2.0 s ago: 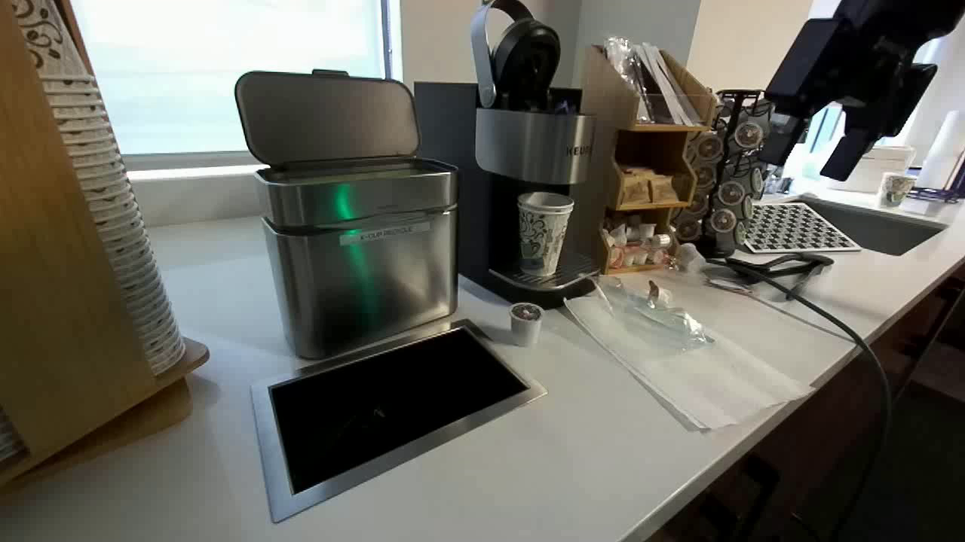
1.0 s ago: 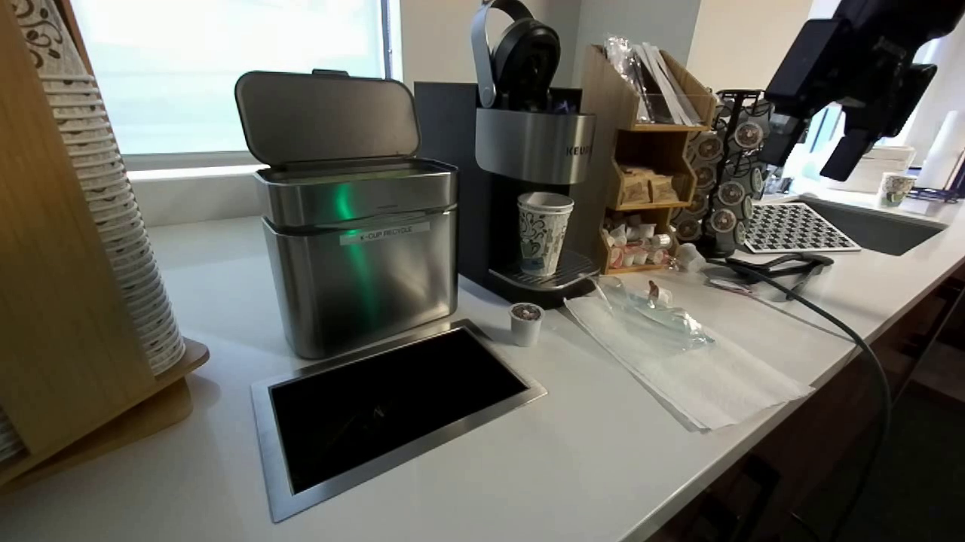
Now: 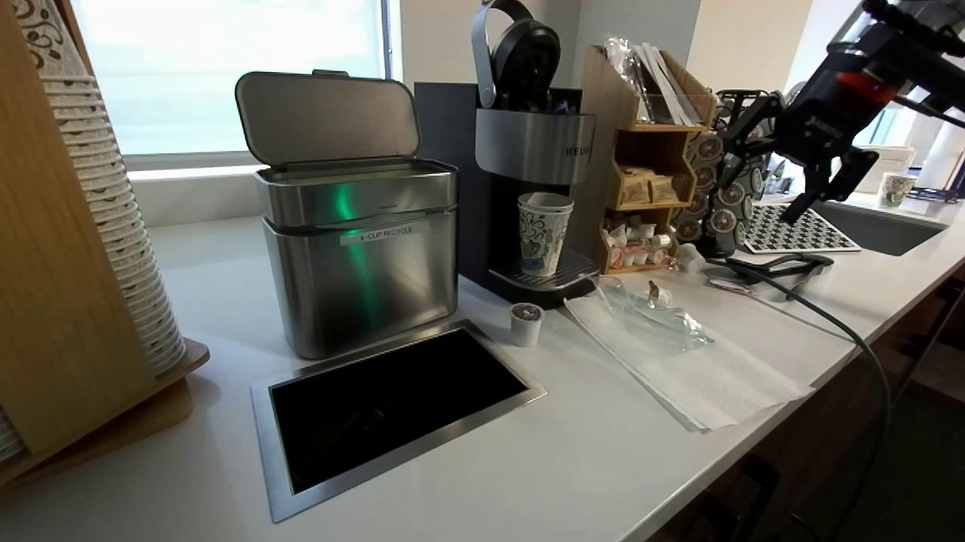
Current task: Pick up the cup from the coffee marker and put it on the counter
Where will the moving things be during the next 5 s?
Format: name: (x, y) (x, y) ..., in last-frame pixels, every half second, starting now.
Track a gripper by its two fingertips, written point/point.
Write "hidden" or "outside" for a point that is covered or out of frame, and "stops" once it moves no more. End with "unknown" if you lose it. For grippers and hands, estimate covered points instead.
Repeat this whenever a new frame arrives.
gripper: (784, 221)/(724, 191) (768, 213)/(711, 181) (706, 230)/(659, 186) (682, 229)/(640, 179) (652, 200)/(616, 136) (616, 277)/(581, 220) (605, 305)/(571, 252) (603, 276)/(580, 220) (579, 263)/(561, 207) (563, 275)/(545, 221) (584, 270)/(556, 222)

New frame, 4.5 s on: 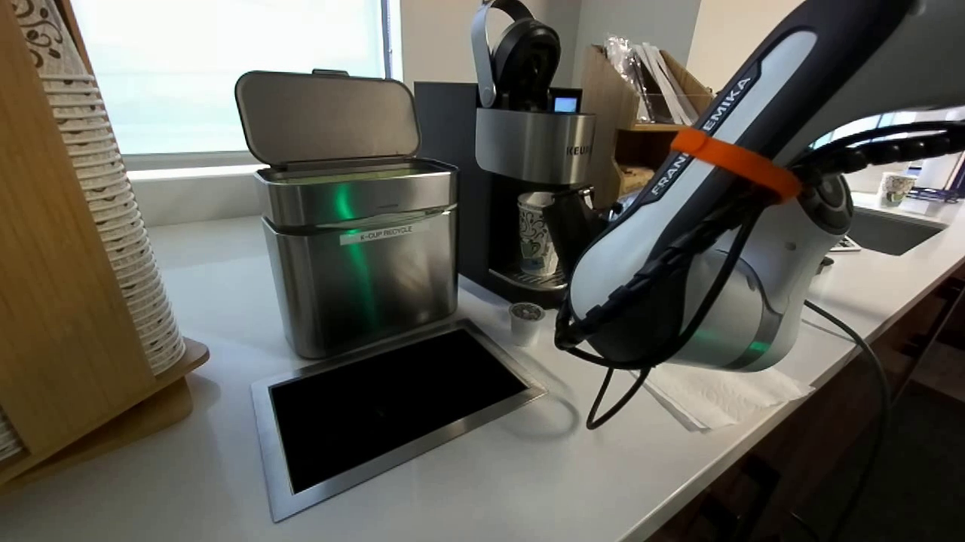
patterned paper cup: (543, 235) (543, 235) (543, 235) (543, 235) (543, 235) (543, 235) (545, 234) (567, 235) hidden hidden (737, 193)
gripper: (565, 276)/(546, 222) (585, 268)/(556, 220) (588, 244)/(554, 201) (585, 242)/(549, 201) (588, 242)/(552, 202) (598, 240)/(561, 200) (598, 240)/(559, 204) (595, 246)/(564, 217) (585, 235)/(577, 227) (605, 241)/(602, 238) (746, 203)/(742, 199)

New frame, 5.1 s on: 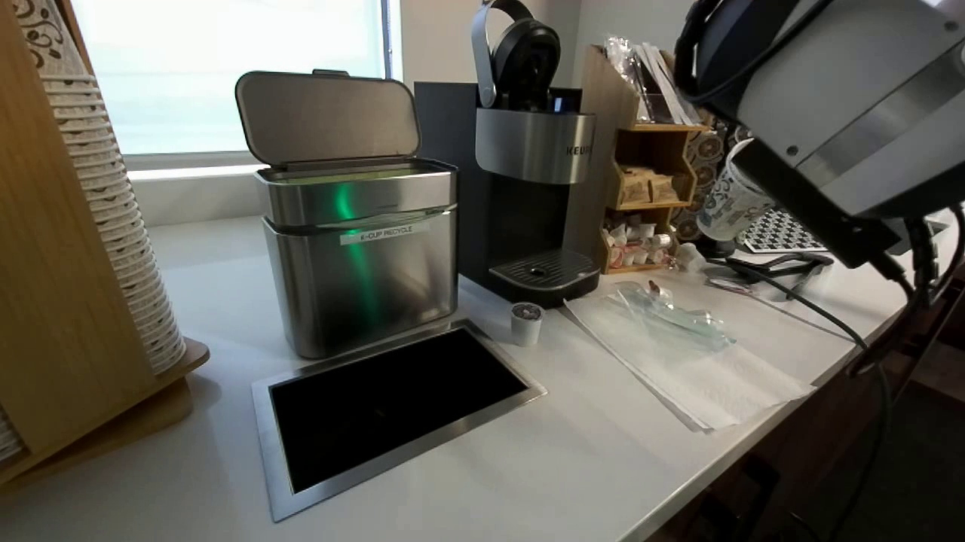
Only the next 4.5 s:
patterned paper cup: (737, 193) (757, 232) (776, 272) (784, 283) (783, 275) (791, 256) (805, 264) (802, 278) (795, 288) (797, 292)
gripper: (775, 203)/(771, 199) (855, 231)/(851, 227) (814, 296)/(810, 292) (806, 281)/(802, 278) (808, 300)/(804, 296) (834, 259)/(830, 256) (844, 279)/(839, 275) (841, 282)/(837, 278) (825, 300)/(804, 285) (818, 258)/(775, 221)

